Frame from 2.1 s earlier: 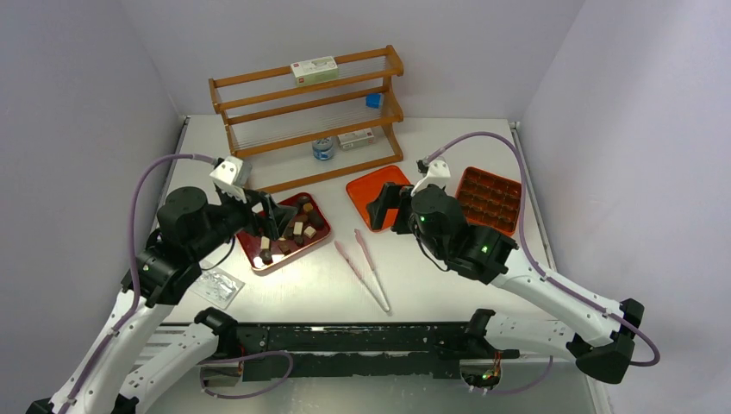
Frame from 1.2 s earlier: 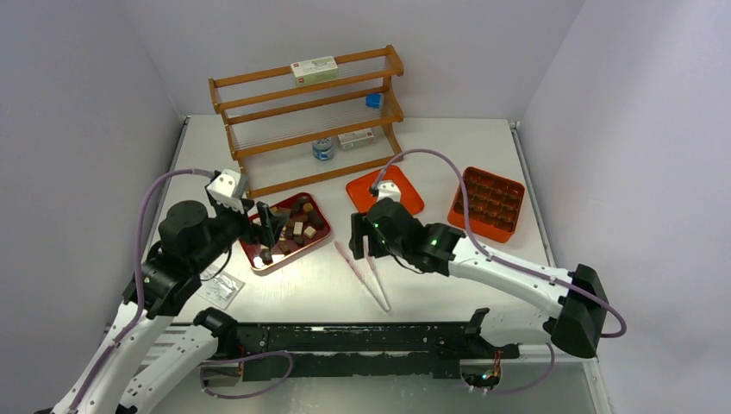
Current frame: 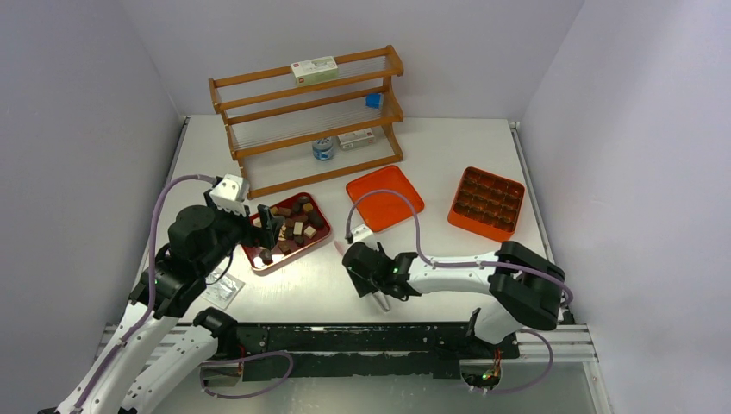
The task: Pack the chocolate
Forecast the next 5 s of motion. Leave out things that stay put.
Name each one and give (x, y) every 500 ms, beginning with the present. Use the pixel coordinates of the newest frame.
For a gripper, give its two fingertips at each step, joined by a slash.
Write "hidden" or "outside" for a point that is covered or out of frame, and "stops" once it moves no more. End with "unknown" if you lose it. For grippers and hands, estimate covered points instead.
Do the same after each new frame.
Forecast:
pink-tipped tongs: (365, 270) (362, 268) (357, 262) (348, 255) (345, 246) (342, 247) (330, 245) (326, 243) (326, 242) stops
robot's left gripper: (248, 208)/(282, 218) (249, 208)/(282, 218) (272, 213)/(299, 220) (302, 212)/(323, 217) (300, 225)/(319, 228) (287, 215)/(311, 220) (237, 199)/(272, 206) (221, 201)/(258, 206) stops
robot's right gripper: (359, 282)/(375, 273) (357, 278)/(370, 271) (350, 267)/(360, 261) (341, 262)/(351, 256) (339, 253)/(350, 246) (340, 255)/(352, 247) (326, 253)/(338, 246) (320, 248)/(332, 243) stops

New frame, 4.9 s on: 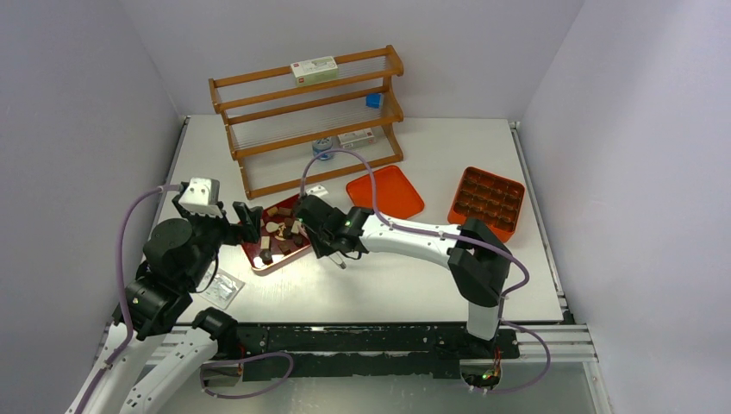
pink-tipped tongs: (320, 241) (321, 239) (377, 206) (436, 178) (467, 181) (470, 181) (464, 180) (443, 188) (389, 243) (362, 265) (359, 266)
robot's left gripper: (222, 202)/(260, 207) (222, 203)/(260, 207) (237, 204)/(272, 210) (247, 208)/(281, 216) (249, 207)/(282, 217) (251, 208)/(284, 219) (253, 209)/(285, 219) (251, 208)/(284, 219) (246, 207)/(279, 217) stops
robot's right gripper: (319, 248)/(328, 243) (320, 243)/(328, 239) (345, 216)/(353, 214) (427, 183)/(436, 185) (461, 187)/(469, 190) (462, 187)/(473, 191) (460, 183)/(474, 188) (433, 184)/(446, 187) (381, 253)/(392, 251) (357, 270)/(368, 266) (353, 275)/(367, 268)

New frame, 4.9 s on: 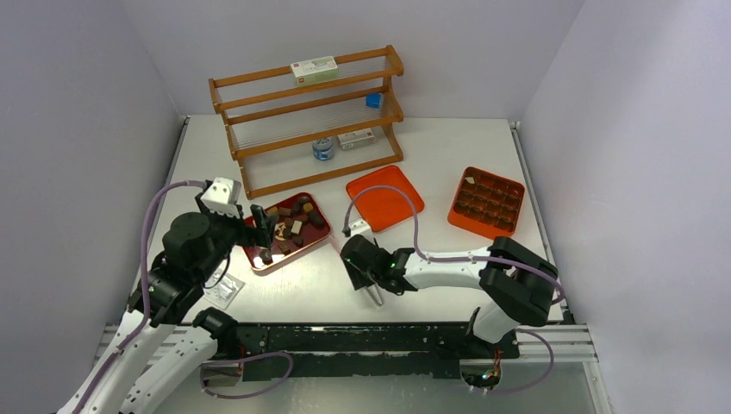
pink-tipped tongs: (359, 266) (360, 266) (348, 258) (342, 249) (338, 241) (332, 235) (326, 228) (325, 226) (325, 226) (333, 225) (343, 222)
robot's left gripper: (242, 206)/(276, 215) (242, 207)/(275, 214) (273, 208)/(302, 209) (295, 215)/(320, 215) (284, 218)/(310, 219) (248, 202)/(281, 209) (233, 206)/(269, 212) (221, 207)/(258, 213) stops
robot's right gripper: (353, 276)/(367, 268) (354, 271)/(365, 266) (341, 266)/(352, 260) (331, 254)/(341, 248) (331, 248)/(342, 243) (325, 241)/(336, 235) (322, 237)/(333, 231) (324, 235)/(335, 229) (327, 234)/(337, 228) (329, 239)/(338, 233) (336, 238)/(342, 234)

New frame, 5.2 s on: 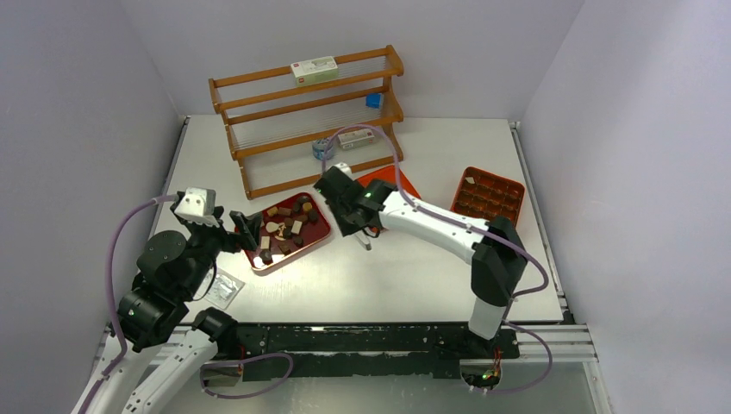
pink-tipped tongs: (348, 221) (406, 204) (463, 187) (477, 185) (477, 186) (453, 193) (410, 204) (368, 215) (335, 232) (318, 243) (314, 245)
robot's right gripper: (347, 228)/(353, 225) (410, 194)/(417, 194) (469, 185)/(475, 187) (475, 187)/(482, 189) (475, 190)/(485, 193) (470, 187)/(480, 191) (424, 184)/(435, 185) (364, 217)/(375, 215) (329, 245)/(339, 240) (309, 252)/(320, 246) (313, 256)/(324, 249)

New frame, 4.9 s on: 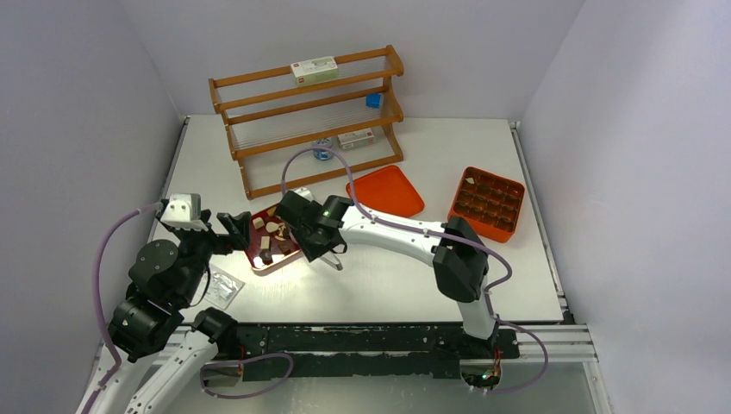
pink-tipped tongs: (314, 244) (315, 249) (315, 246) (317, 247) (318, 247) (332, 233) (353, 214) (340, 224) (324, 238) (326, 241) (324, 234)
robot's left gripper: (209, 210)/(247, 211) (209, 210)/(247, 211) (209, 210)/(247, 211) (209, 210)/(247, 211) (209, 210)/(247, 211) (210, 210)/(248, 212) (211, 210)/(249, 212) (211, 210)/(248, 212) (223, 212)/(255, 209) (273, 214)/(296, 210) (268, 223)/(291, 218)
robot's right gripper: (313, 255)/(324, 248) (314, 260)/(324, 253) (316, 256)/(323, 251) (320, 255)/(328, 249) (321, 255)/(328, 250) (337, 236)/(343, 233) (354, 218)/(360, 216) (333, 233)/(343, 228) (322, 244)/(332, 238) (318, 245)/(327, 238) (320, 237)/(329, 230)

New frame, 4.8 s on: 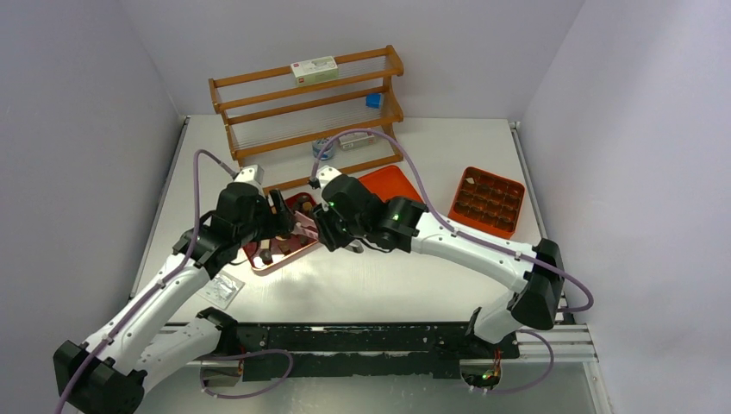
pink-tipped tongs: (327, 234) (320, 234) (315, 236) (313, 237) (314, 237) (345, 211) (414, 166) (478, 167) (492, 175) stops
robot's left gripper: (271, 223)/(294, 219) (241, 210)/(271, 206) (214, 207)/(250, 204) (210, 208)/(247, 204) (209, 208)/(246, 203) (209, 208)/(246, 204) (213, 208)/(249, 205) (218, 208)/(254, 206) stops
robot's right gripper: (321, 237)/(330, 230) (316, 237)/(326, 231) (311, 242)/(322, 235) (313, 247)/(323, 240) (315, 246)/(322, 240) (333, 215)/(339, 212) (403, 174)/(410, 173) (476, 176)/(482, 178) (491, 185)/(499, 188) (489, 183)/(500, 187) (481, 176)/(492, 180)

